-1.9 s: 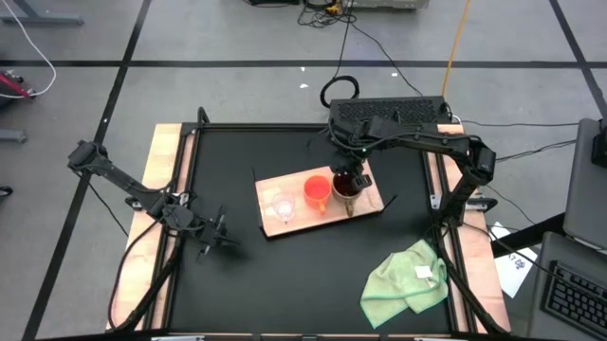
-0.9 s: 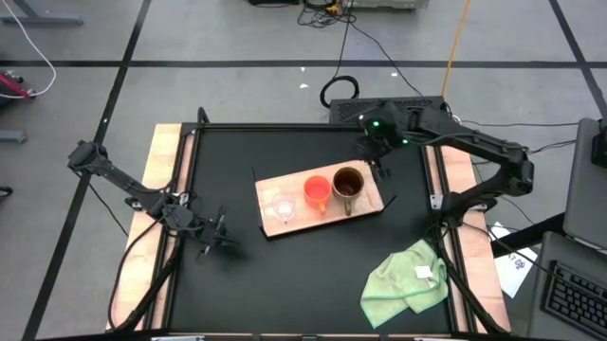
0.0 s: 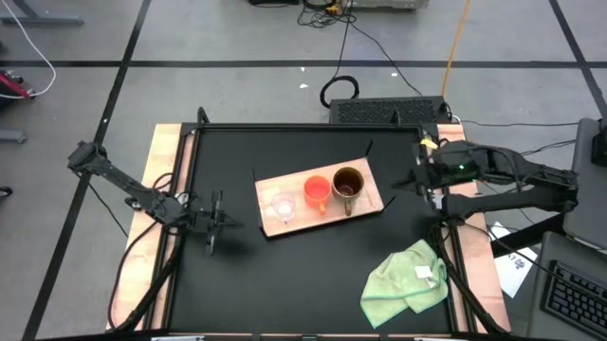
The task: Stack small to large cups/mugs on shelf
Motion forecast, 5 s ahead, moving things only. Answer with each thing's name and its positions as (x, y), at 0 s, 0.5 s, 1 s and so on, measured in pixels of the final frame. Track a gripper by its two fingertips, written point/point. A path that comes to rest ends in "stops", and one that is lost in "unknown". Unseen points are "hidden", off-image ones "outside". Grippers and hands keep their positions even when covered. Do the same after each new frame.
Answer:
left gripper: (244, 226)/(244, 224) (240, 206)/(240, 204) (232, 189)/(232, 188) (228, 190)/(228, 188) (228, 198)/(228, 196) (230, 206)/(230, 204) (233, 209)/(233, 207) (235, 212)/(235, 210) (237, 215)/(237, 213) (239, 200)/(239, 199) (243, 196)/(243, 194)
right gripper: (391, 186)/(395, 189) (399, 192)/(400, 194) (411, 190)/(411, 192) (416, 189)/(416, 191) (421, 192)/(421, 193) (424, 181)/(424, 183) (410, 185)/(410, 187) (397, 190)/(397, 192) (383, 194)/(383, 196) stops

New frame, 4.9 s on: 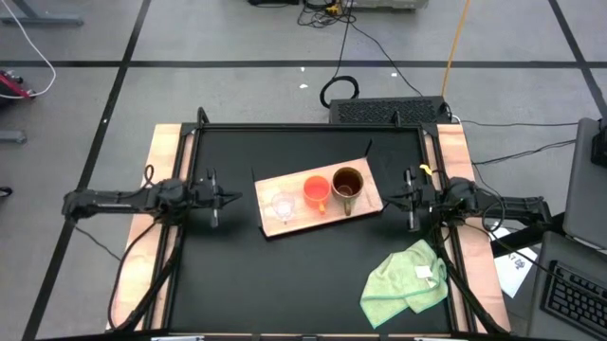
left gripper: (243, 195)/(243, 193) (244, 197)/(244, 195) (245, 199)/(245, 197) (245, 201)/(245, 199) (245, 201)/(245, 199) (245, 202)/(245, 200) (243, 203)/(243, 201) (239, 210)/(239, 209) stops

